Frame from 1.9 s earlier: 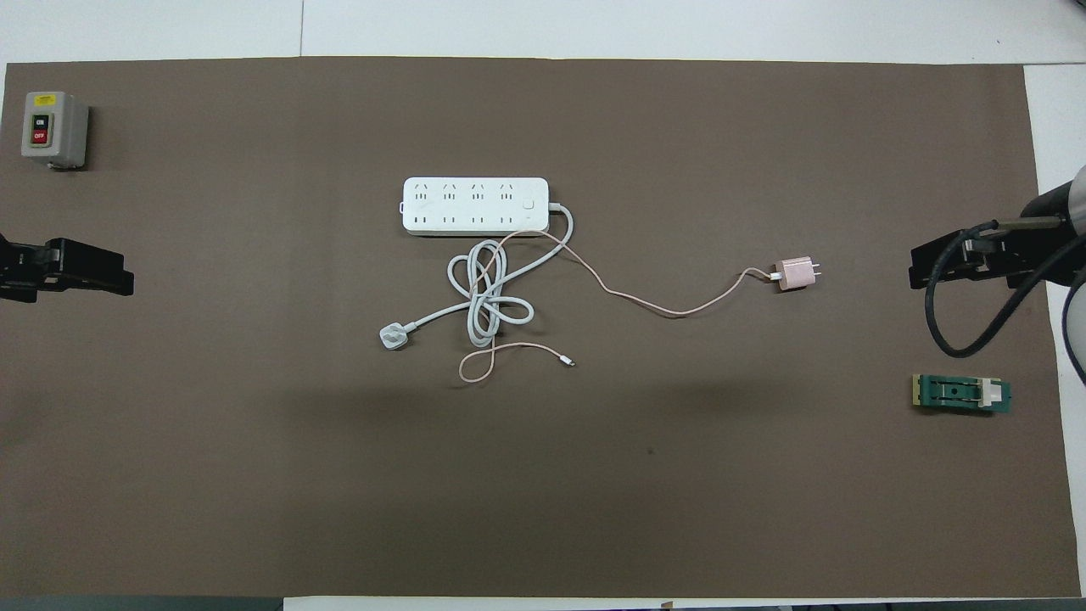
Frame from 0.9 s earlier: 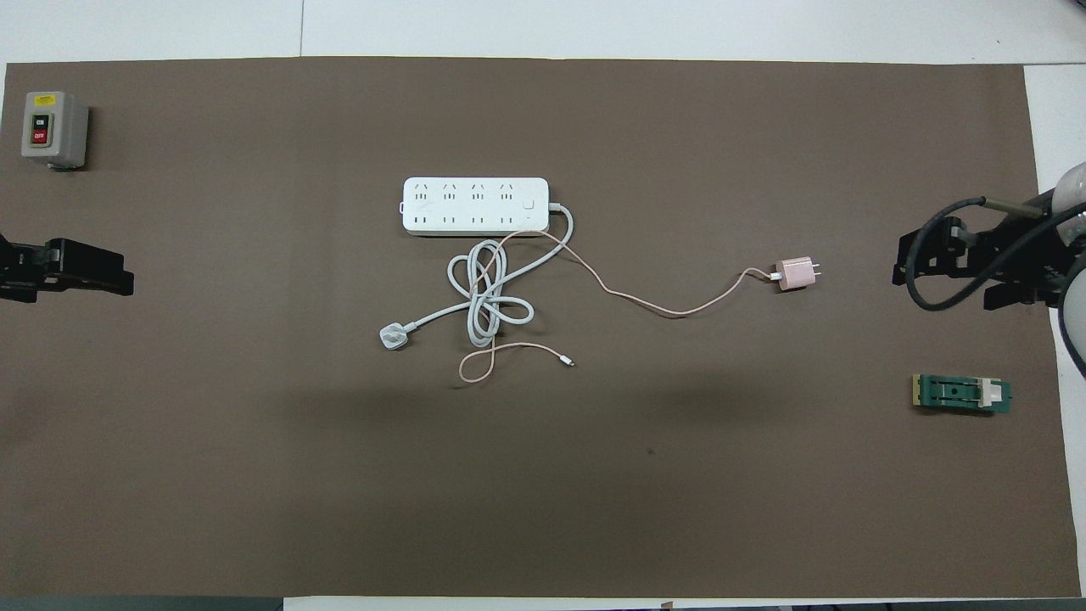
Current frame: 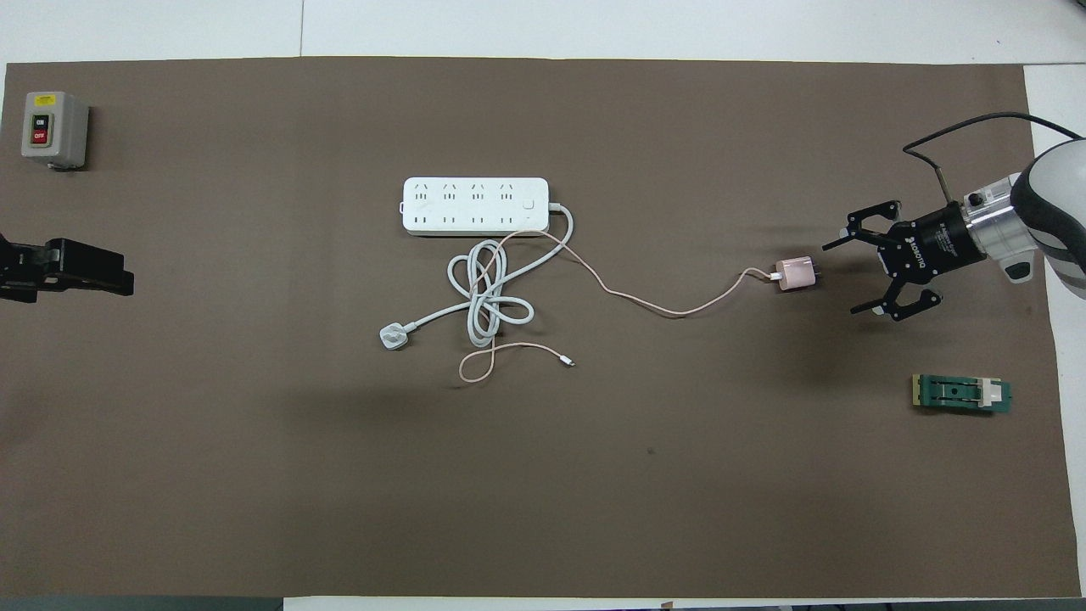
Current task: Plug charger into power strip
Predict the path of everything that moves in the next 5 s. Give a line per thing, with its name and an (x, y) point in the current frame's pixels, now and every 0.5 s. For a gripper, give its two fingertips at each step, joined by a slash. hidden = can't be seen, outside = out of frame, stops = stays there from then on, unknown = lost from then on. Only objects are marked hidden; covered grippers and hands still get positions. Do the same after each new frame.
pink charger: (796, 273) (796, 273) (796, 283) (793, 286) (783, 272) (670, 207) (498, 204) (428, 220) stops
robot's left gripper: (122, 284)/(30, 292) (122, 284)/(30, 292) (122, 284)/(30, 292) (122, 284)/(30, 292) (122, 284)/(30, 292) (122, 284)/(30, 292) (122, 284)/(30, 292) (120, 286)/(27, 295) (137, 227)/(67, 254) (190, 174)/(130, 207) (200, 183)/(143, 219)
robot's right gripper: (853, 306)/(827, 249) (827, 310)/(805, 255) (811, 309)/(792, 257) (803, 299)/(792, 270) (795, 280)/(783, 249) (708, 224)/(696, 189) (523, 220)/(519, 183) (443, 248)/(441, 209) stops

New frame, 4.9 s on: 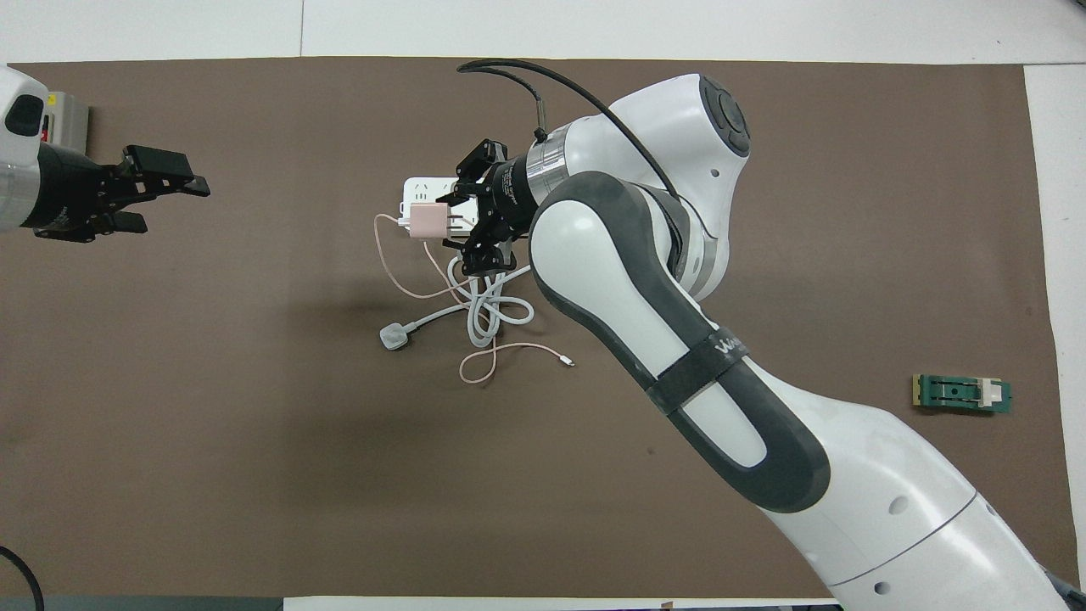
pink charger: (429, 219) (432, 218) (434, 216) (445, 208) stops
robot's left gripper: (200, 186)/(141, 221) (223, 150)/(187, 200) (252, 130)/(242, 189) (291, 151)/(299, 201) (322, 164)/(337, 198) (355, 163)/(379, 183) (382, 167)/(404, 191) (392, 163)/(407, 195) (423, 176)/(432, 207) (436, 184)/(444, 215) (437, 188)/(445, 217)
robot's right gripper: (446, 243)/(443, 205) (448, 241)/(446, 203) (450, 240)/(448, 201) (464, 229)/(462, 191) stops

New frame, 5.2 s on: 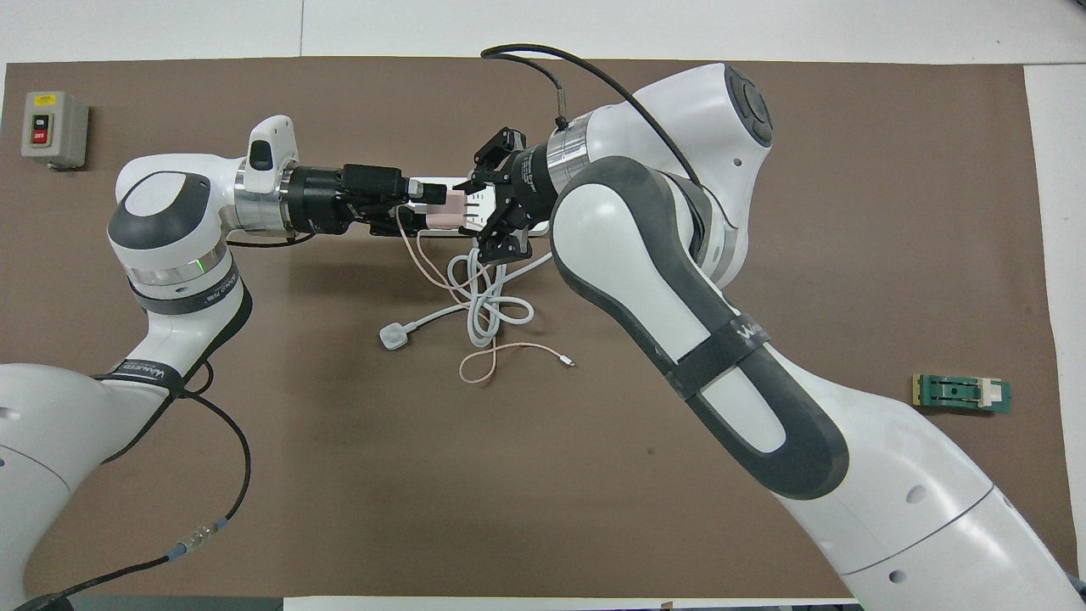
pink charger: (445, 209) (445, 209) (445, 209) (396, 219) (346, 224) (354, 185) (365, 174) (402, 188) (412, 199) hidden hidden
robot's left gripper: (443, 193)/(449, 218) (450, 204)/(452, 213) (448, 204)/(451, 213) (407, 218)/(405, 223) (344, 225)/(336, 218) (360, 185)/(355, 167) (387, 185)/(386, 165) (394, 198)/(394, 179) (407, 211)/(407, 192) (410, 221)/(410, 202) (416, 236)/(415, 217)
robot's right gripper: (462, 231)/(460, 193) (462, 232)/(460, 193) (462, 236)/(460, 190) (490, 232)/(488, 160) (619, 214)/(596, 138) (779, 222)/(717, 175) (915, 199)/(838, 203) (994, 297)/(905, 309) (1021, 298)/(931, 306) (1035, 285)/(941, 293) (1032, 284)/(939, 293)

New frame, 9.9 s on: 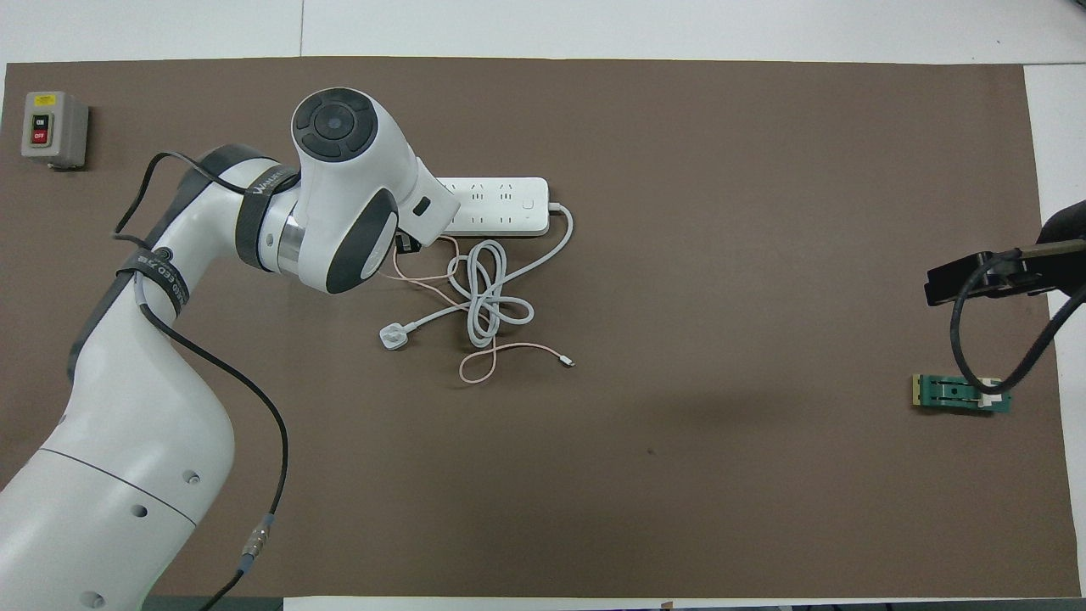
robot's left gripper: (416, 225)/(413, 206) (416, 225)/(414, 206) (416, 225)/(414, 206) (416, 225)/(415, 206) (416, 224)/(415, 206) (415, 224)/(414, 206) (414, 223)/(413, 205) (416, 225)/(417, 206) (416, 225)/(416, 206) (395, 223)/(389, 169) (337, 205)/(321, 138)

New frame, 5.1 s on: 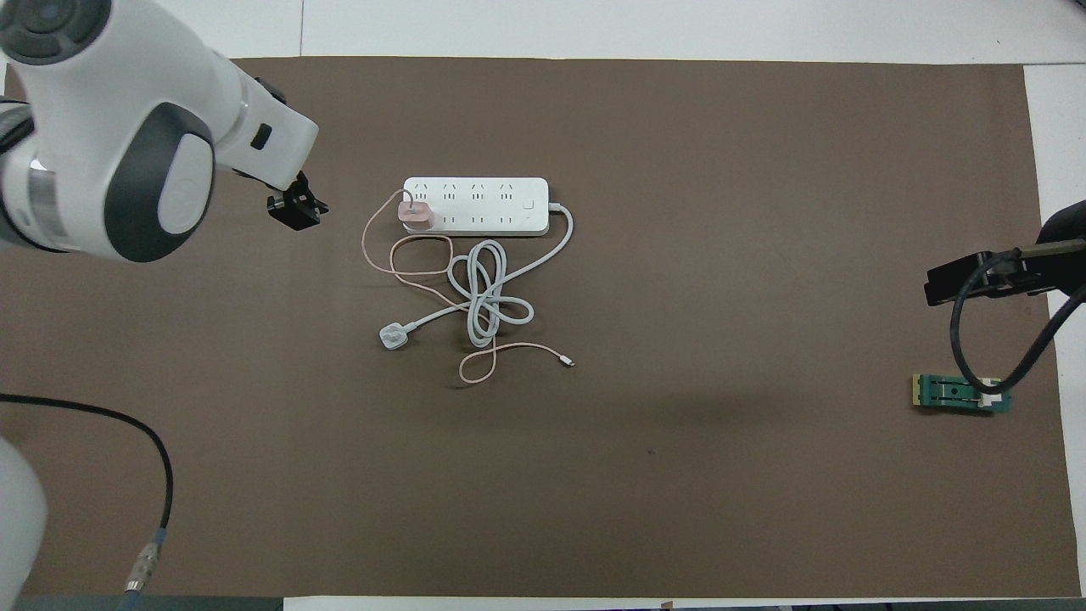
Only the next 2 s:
robot's left gripper: (320, 207)/(298, 138) (202, 239)/(134, 192) (106, 248)/(6, 252) (77, 290)/outside (129, 291)/(41, 302)

